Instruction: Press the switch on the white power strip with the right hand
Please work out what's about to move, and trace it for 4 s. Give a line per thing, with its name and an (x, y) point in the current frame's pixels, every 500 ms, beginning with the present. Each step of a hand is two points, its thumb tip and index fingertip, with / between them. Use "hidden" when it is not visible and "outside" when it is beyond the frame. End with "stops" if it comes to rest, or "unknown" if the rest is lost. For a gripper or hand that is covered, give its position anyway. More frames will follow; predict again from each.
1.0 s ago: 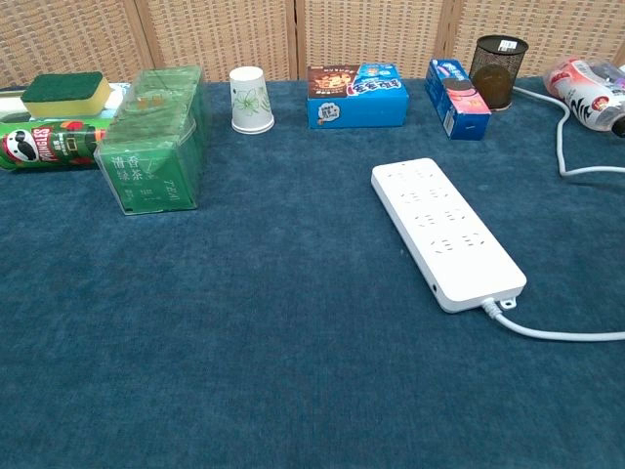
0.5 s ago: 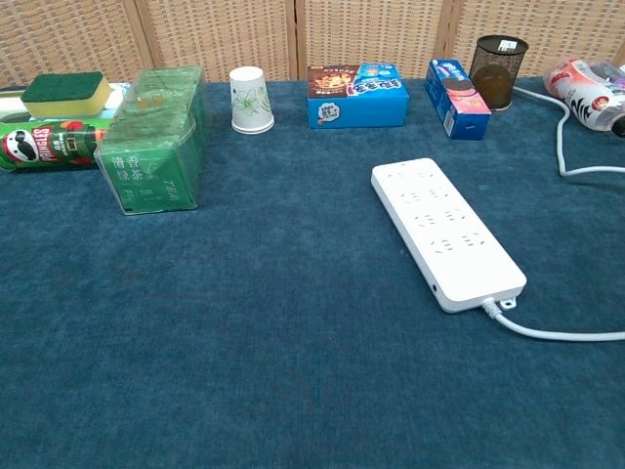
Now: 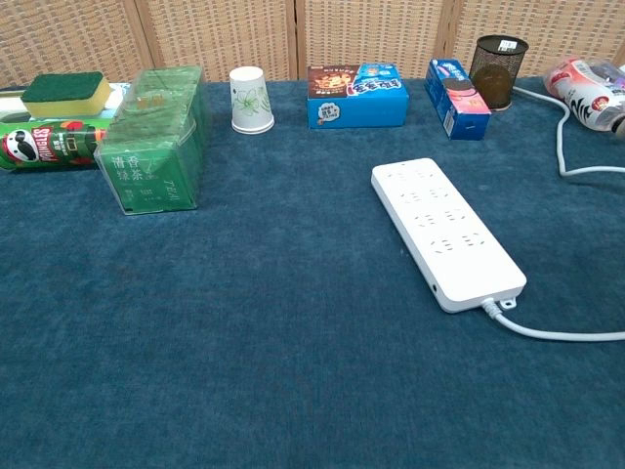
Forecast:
silver five-fingered robot hand: outside (591, 236)/(530, 221) (528, 267)/(476, 257) (522, 269)/(475, 264) (516, 266)/(473, 266) (511, 266)/(472, 267) (514, 250)/(476, 251) (543, 189)/(483, 147) outside

